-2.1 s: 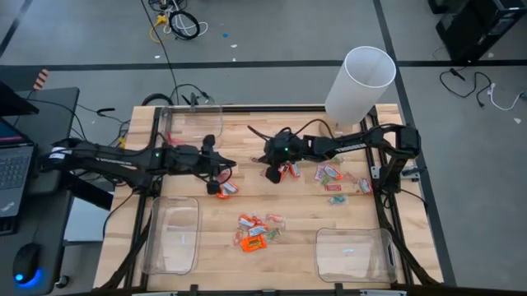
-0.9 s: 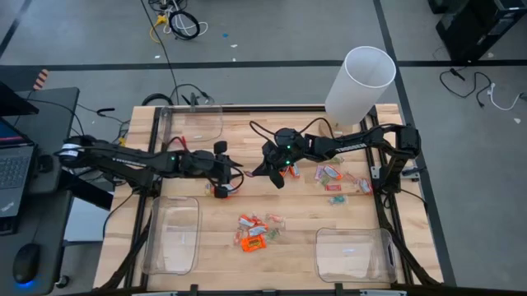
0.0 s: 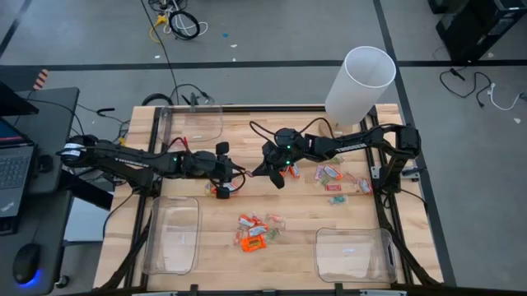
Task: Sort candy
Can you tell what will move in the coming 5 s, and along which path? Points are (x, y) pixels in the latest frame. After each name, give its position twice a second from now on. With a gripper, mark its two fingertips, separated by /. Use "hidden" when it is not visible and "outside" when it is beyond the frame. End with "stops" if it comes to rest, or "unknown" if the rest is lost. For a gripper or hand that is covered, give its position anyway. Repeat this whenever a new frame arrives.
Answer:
pink wrapped candy: (249, 173) (249, 173) (233, 159) (218, 146) (195, 135) hidden hidden hidden hidden hidden hidden
robot's left gripper: (245, 169)/(245, 172) (245, 170)/(245, 170) (238, 163)/(238, 163) (218, 147)/(218, 147) (198, 136)/(198, 136) (183, 129)/(183, 129) (170, 126)/(170, 126) (166, 125)/(166, 125) (169, 127)/(169, 127) (174, 129)/(174, 129) (178, 135)/(178, 135)
robot's right gripper: (253, 175)/(253, 175) (253, 173)/(253, 172) (255, 173)/(255, 169) (259, 169)/(260, 165) stops

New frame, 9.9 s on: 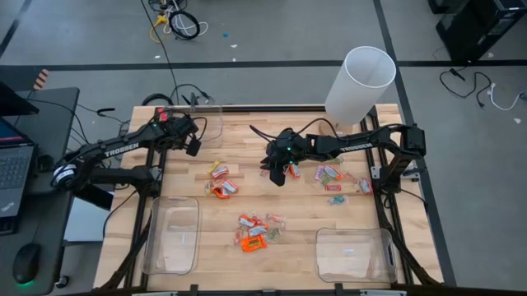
robot's left gripper: (181, 140)/(181, 140) (180, 140)/(181, 140) (180, 139)/(181, 140) (180, 139)/(181, 140) (179, 138)/(181, 139) (181, 133)/(184, 134) (188, 126)/(190, 128) (198, 127)/(200, 129) (204, 131)/(206, 133) stops
robot's right gripper: (261, 168)/(261, 164) (261, 168)/(261, 164) (261, 168)/(261, 164) (261, 168)/(261, 164) (261, 168)/(261, 164) (261, 168)/(261, 164) (266, 167)/(267, 162) (284, 163)/(286, 159) (281, 153)/(283, 150) stops

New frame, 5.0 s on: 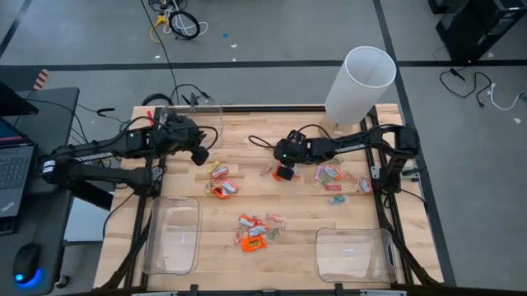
red wrapped candy: hidden hidden hidden hidden (271, 152) (259, 169) (254, 177) stops
robot's left gripper: (204, 132)/(206, 135) (204, 132)/(206, 135) (204, 132)/(206, 135) (205, 132)/(207, 134) (207, 132)/(209, 135) (229, 147)/(230, 150) (245, 167)/(244, 171) (251, 176)/(250, 180) (252, 180)/(250, 184) (252, 179)/(250, 185) (253, 175)/(251, 184)
robot's right gripper: (282, 157)/(283, 153) (282, 155)/(285, 151) (282, 156)/(284, 152) (281, 156)/(282, 156) (276, 154)/(276, 154) (259, 175)/(259, 174) (255, 182)/(255, 181) stops

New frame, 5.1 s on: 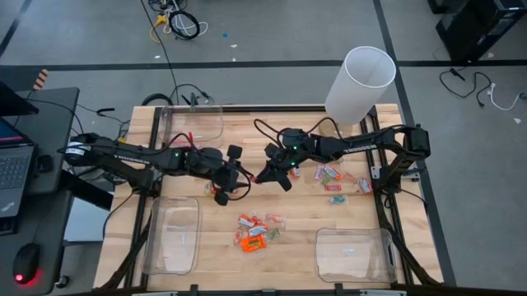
red wrapped candy: (254, 179) (254, 179) (254, 178) (240, 162) (220, 139) hidden hidden hidden hidden hidden hidden
robot's left gripper: (253, 175)/(250, 185) (253, 178)/(251, 184) (252, 177)/(252, 177) (236, 162)/(236, 162) (212, 132)/(212, 132) (192, 119)/(192, 119) (187, 121)/(187, 121) stops

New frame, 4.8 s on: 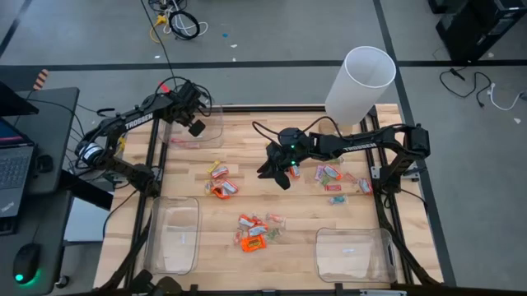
robot's left gripper: (187, 118)/(188, 118) (186, 116)/(189, 119) (186, 116)/(189, 119) (190, 115)/(193, 119) (202, 102)/(205, 106) (229, 103)/(232, 107) (235, 109)/(237, 114) (231, 114)/(233, 119) (231, 114)/(233, 119) (231, 114)/(233, 119) (238, 155)/(237, 160)
robot's right gripper: (258, 178)/(258, 173) (258, 178)/(258, 173) (258, 177)/(258, 173) (259, 168)/(260, 164) (268, 151)/(271, 147) (266, 149)/(268, 146) (266, 151)/(268, 148) (271, 152)/(274, 146) (272, 153)/(274, 148) (273, 152)/(273, 152) (260, 163)/(260, 163)

